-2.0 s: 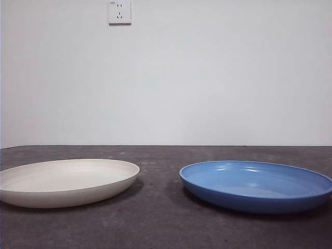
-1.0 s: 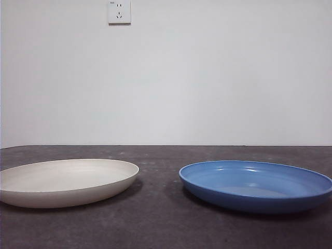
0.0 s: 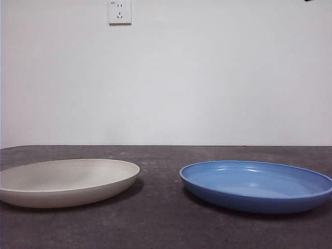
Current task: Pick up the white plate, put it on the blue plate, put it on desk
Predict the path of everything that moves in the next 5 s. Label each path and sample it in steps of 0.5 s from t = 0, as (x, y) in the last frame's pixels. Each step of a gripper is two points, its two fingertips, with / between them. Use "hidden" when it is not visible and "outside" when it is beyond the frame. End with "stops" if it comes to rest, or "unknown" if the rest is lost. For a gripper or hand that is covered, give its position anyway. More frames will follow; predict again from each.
left gripper: outside outside outside outside (47, 22)/(0, 65) (48, 95)/(0, 130) (49, 137)/(0, 167) (48, 149)/(0, 178) (36, 164)/(0, 179) (25, 174)/(1, 179) (16, 176)/(3, 176)

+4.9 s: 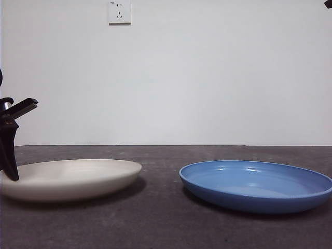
white plate: (69, 180) (74, 171) (126, 127) (201, 108) (255, 136) (257, 158) (256, 171) (253, 174) stops
left gripper: (16, 180)/(2, 179) (19, 167)/(6, 167) (70, 118)/(60, 120) (139, 105)/(132, 110) (187, 132)/(182, 136) (190, 150)/(184, 155) (196, 158)/(182, 164) (208, 148)/(177, 162) (214, 120)/(171, 144) (199, 67)/(154, 94) (188, 9)/(143, 45)

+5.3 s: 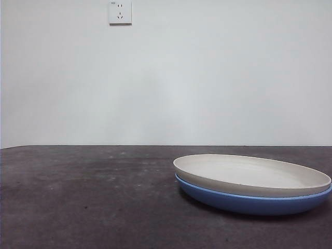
white plate: (252, 175) (252, 175) (252, 175) (252, 175) (252, 175) (252, 175) (252, 175) (250, 175) (243, 171) (242, 154) (209, 139)
blue plate: (254, 189) (254, 189) (254, 189) (254, 189) (254, 189) (254, 189) (254, 189) (252, 189) (246, 185) (244, 167) (210, 153)
right gripper: outside outside outside outside (282, 95)/(330, 125) (273, 147)/(322, 177) (266, 156)/(312, 181) (278, 168)/(306, 180) (295, 174)/(304, 175) (293, 155)/(302, 156) (261, 141)/(269, 142)

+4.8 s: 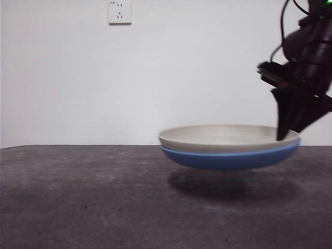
white plate: (229, 140) (184, 139) (160, 165) (157, 174) stops
blue plate: (230, 153) (185, 153) (161, 179) (159, 187) stops
right gripper: (280, 140)/(288, 141) (238, 141)/(247, 142) (218, 166)/(226, 166) (211, 174)/(229, 175) (202, 158)/(243, 179) (229, 68)/(281, 95) outside outside outside outside outside

